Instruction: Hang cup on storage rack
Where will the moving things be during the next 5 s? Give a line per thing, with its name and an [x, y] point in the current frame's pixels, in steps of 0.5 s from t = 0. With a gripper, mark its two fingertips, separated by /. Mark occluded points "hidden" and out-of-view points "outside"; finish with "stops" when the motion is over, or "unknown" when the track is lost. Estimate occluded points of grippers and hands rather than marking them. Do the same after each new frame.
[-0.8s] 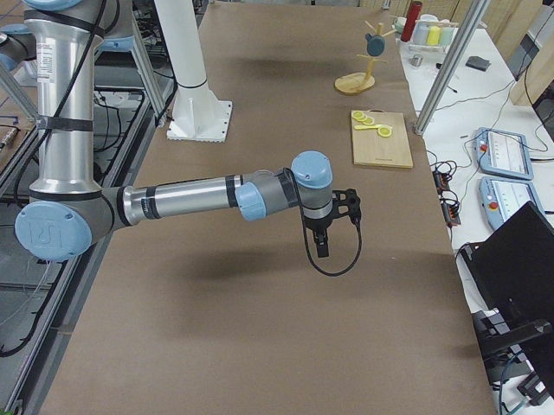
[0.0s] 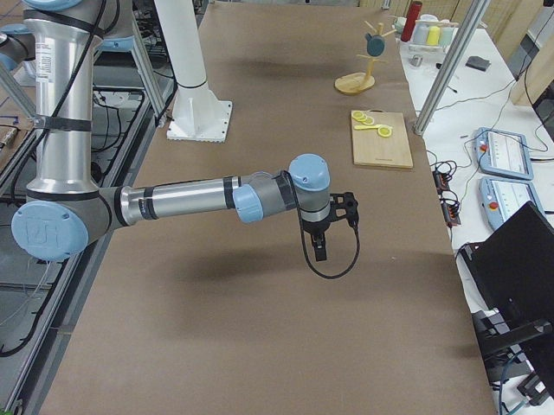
robot's right gripper: [316, 230]/[321, 258] [315, 231]/[319, 259] [310, 236]/[313, 264] stops

